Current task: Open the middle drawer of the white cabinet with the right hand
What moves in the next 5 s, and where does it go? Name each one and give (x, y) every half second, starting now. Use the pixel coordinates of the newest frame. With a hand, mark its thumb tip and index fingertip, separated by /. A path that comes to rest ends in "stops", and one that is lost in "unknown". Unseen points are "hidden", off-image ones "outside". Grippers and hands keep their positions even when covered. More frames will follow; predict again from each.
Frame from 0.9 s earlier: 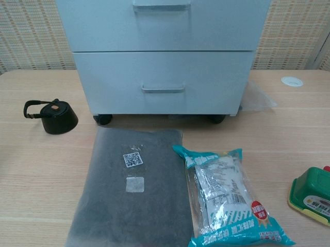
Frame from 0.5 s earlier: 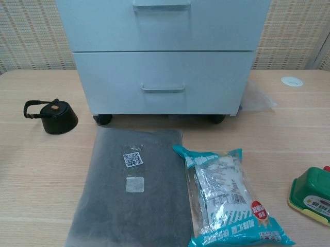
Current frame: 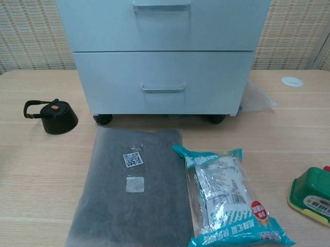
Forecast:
white middle drawer with handle: (163, 24) (163, 24) (163, 24) (163, 24) (164, 24) (164, 26) (164, 28) (164, 31) (163, 34) (161, 39) (161, 43)
right black robot hand: outside (274, 30)/(248, 0) (217, 28)/(188, 0) (206, 33)/(177, 2) (201, 37)/(172, 5) (205, 42)/(174, 8) (211, 47)/(176, 12) (216, 52)/(178, 15) (216, 55)/(177, 21) (213, 62)/(172, 30) (216, 67)/(170, 33)

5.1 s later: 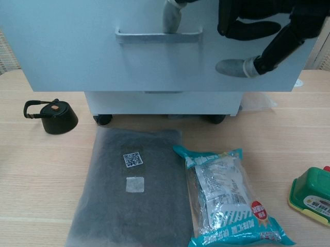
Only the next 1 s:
right black robot hand: (217, 67)/(170, 34) (226, 51)/(168, 14) outside

